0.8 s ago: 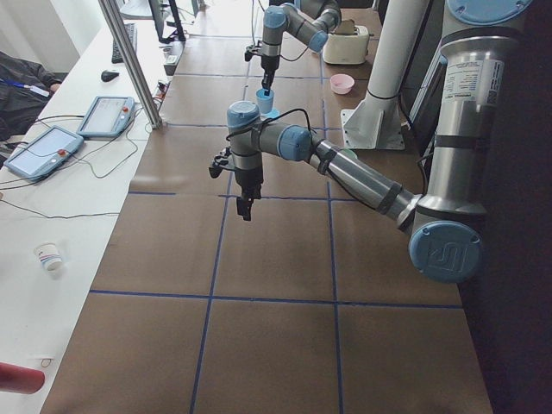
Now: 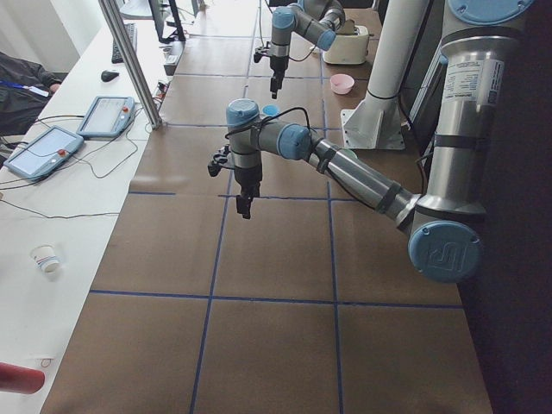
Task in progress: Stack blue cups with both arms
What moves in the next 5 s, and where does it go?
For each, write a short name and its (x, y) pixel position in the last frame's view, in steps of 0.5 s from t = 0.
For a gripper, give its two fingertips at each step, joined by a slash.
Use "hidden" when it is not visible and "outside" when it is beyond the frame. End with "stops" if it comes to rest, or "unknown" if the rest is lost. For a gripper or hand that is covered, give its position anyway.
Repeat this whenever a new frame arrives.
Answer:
robot's left gripper: (248, 218)/(257, 198) (249, 217)/(258, 197) (246, 222)/(255, 200) (237, 246)/(246, 221) (235, 291)/(244, 260) (240, 311)/(248, 279) (249, 324)/(256, 291) (247, 324)/(254, 291) (246, 323)/(253, 290) (247, 323)/(253, 289) (242, 320)/(250, 288)
robot's right gripper: (273, 98)/(277, 90) (273, 96)/(278, 86) (266, 75)/(270, 66) (258, 45)/(259, 36) (261, 19)/(260, 11) (272, 6)/outside (274, 6)/outside (274, 6)/(274, 1) (274, 2)/outside stops

